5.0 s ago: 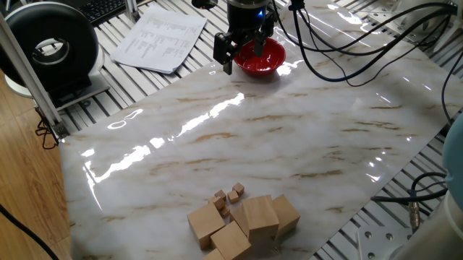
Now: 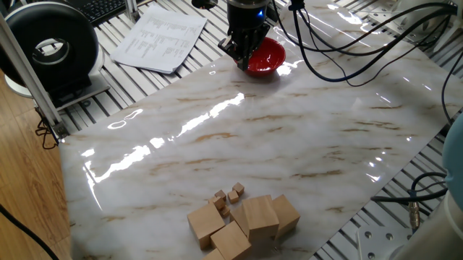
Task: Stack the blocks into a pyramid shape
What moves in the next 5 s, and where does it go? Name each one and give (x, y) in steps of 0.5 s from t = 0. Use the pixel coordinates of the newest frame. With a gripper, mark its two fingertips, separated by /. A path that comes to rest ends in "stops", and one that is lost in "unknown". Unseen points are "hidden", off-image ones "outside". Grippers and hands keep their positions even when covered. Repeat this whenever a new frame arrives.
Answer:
gripper: (242, 69)/(242, 68) (242, 68)/(242, 68) (223, 51)/(223, 51) (214, 39)/(214, 39) (219, 32)/(219, 32) (211, 32)/(211, 31) (209, 32)/(210, 32) (211, 33)/(211, 33) (207, 35)/(208, 35) (203, 37)/(203, 37) (198, 40)/(199, 40)

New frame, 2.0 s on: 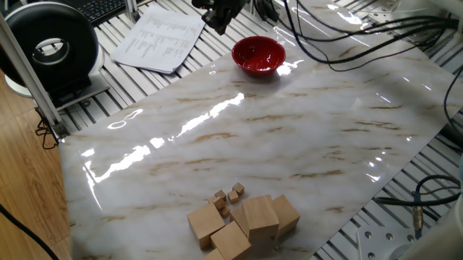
gripper: (218, 33)/(219, 33) (212, 31)/(212, 31) (210, 32)/(210, 32) (211, 33)/(211, 32) (208, 35)/(208, 35) (204, 37)/(204, 36) (199, 40)/(199, 40) (193, 42)/(193, 41) (185, 41)/(185, 41) (180, 45)/(180, 45) (178, 50)/(178, 50)

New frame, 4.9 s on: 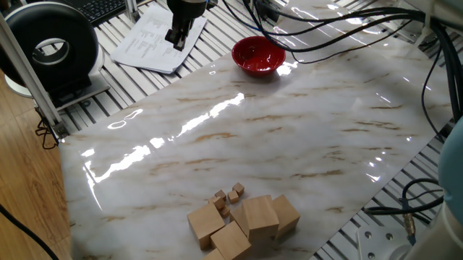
gripper: (178, 49)/(178, 49) (177, 56)/(177, 56) (173, 61)/(174, 61) (179, 64)/(179, 64) (189, 66)/(189, 66) (188, 68)/(188, 67) (189, 68)/(189, 68) (190, 68)/(191, 67) (193, 66)/(193, 66) (186, 69)/(187, 68) (181, 71)/(181, 71)

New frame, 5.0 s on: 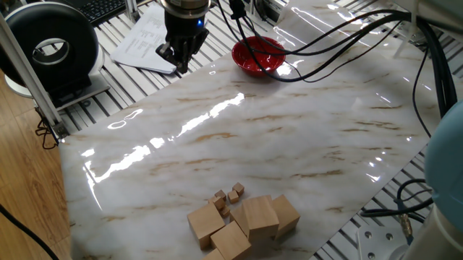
gripper: (181, 72)/(181, 71) (182, 72)/(182, 72) (180, 70)/(180, 70) (174, 64)/(174, 64) (171, 63)/(171, 63) (169, 61)/(169, 61) (168, 61)/(168, 61) (167, 61)/(167, 61) (166, 61)/(166, 61) (164, 62)/(164, 62) (162, 63)/(162, 62)

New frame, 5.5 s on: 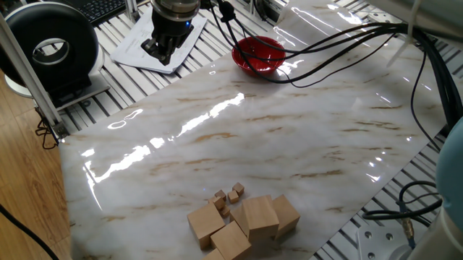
gripper: (163, 63)/(163, 63) (166, 62)/(167, 62) (170, 60)/(170, 59) (186, 68)/(186, 68) (194, 73)/(195, 73) (201, 74)/(202, 74) (206, 73)/(206, 73) (210, 64)/(210, 64) (217, 56)/(218, 56) (217, 62)/(217, 62) (221, 70)/(221, 70)

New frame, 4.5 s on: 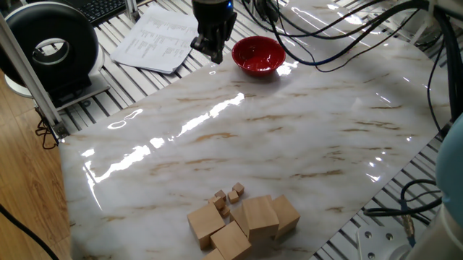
gripper: (217, 62)/(217, 62) (221, 70)/(221, 70) (218, 82)/(219, 82) (223, 97)/(223, 97) (229, 110)/(229, 110) (236, 103)/(236, 102) (241, 89)/(241, 89) (240, 101)/(240, 101) (222, 102)/(223, 102) (215, 92)/(215, 92) (211, 90)/(211, 90)

